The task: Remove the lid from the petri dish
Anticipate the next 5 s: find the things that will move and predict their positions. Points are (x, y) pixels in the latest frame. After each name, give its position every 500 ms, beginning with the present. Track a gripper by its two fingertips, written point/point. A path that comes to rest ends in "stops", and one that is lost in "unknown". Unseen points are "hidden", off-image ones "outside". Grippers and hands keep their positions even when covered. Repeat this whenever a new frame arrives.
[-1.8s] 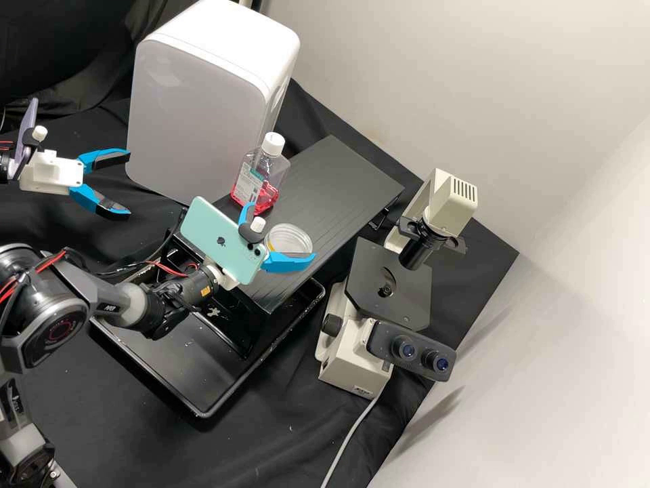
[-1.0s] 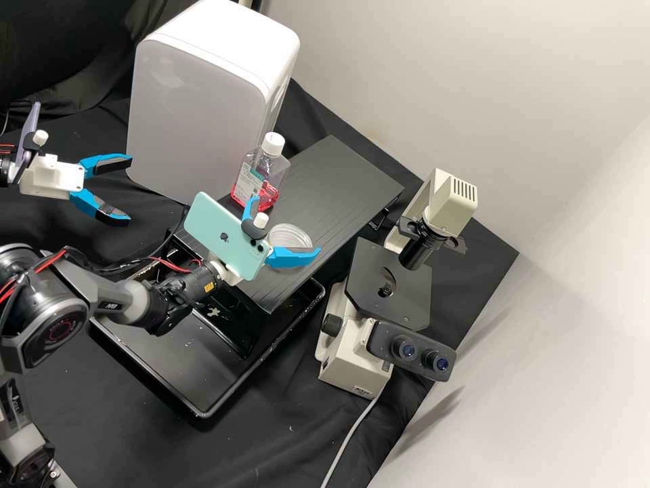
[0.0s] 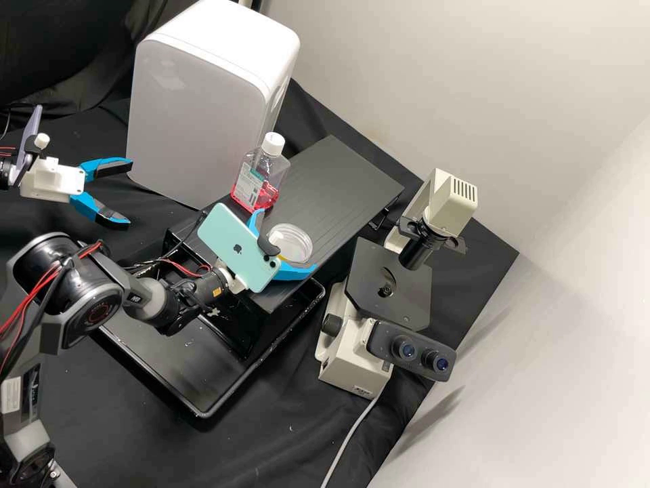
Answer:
robot's right gripper: (313, 271)/(264, 215) (319, 274)/(275, 219) (316, 261)/(286, 226) (317, 258)/(287, 223) (326, 276)/(279, 219) (324, 271)/(276, 213) (316, 269)/(267, 215) (311, 257)/(281, 224) (311, 257)/(281, 224) (318, 270)/(269, 215) (319, 274)/(272, 217)

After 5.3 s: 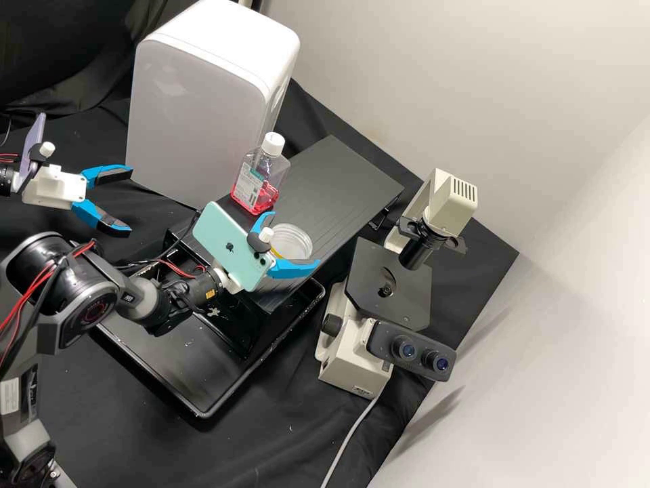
robot's right gripper: (311, 257)/(281, 223) (311, 257)/(281, 224) (319, 274)/(272, 217) (319, 274)/(272, 217) (314, 275)/(267, 219) (308, 262)/(279, 228) (307, 260)/(278, 227) (308, 264)/(279, 230) (299, 272)/(269, 237) (295, 274)/(264, 239) (284, 245)/(250, 213)

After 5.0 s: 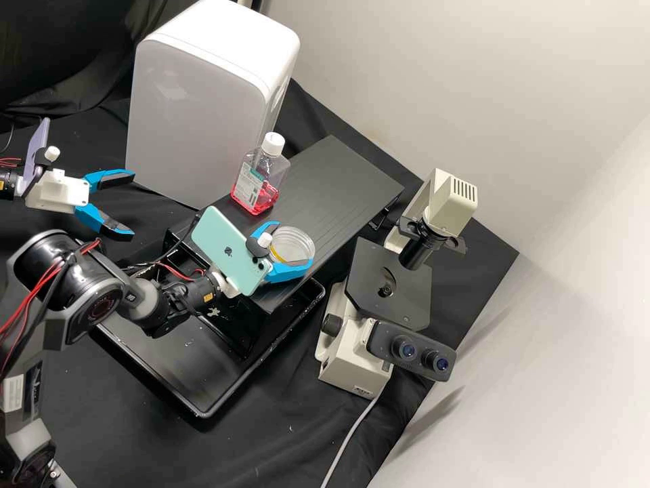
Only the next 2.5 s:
clear petri dish lid: (291, 246) (285, 251) (280, 254) (271, 248) (260, 235) (249, 223)
clear petri dish base: (290, 248) (285, 254) (279, 257) (277, 259) stops
robot's right gripper: (308, 264)/(279, 230) (298, 273)/(268, 238) (295, 274)/(264, 239) (283, 244)/(249, 212) (266, 237)/(231, 209) (279, 252)/(223, 206)

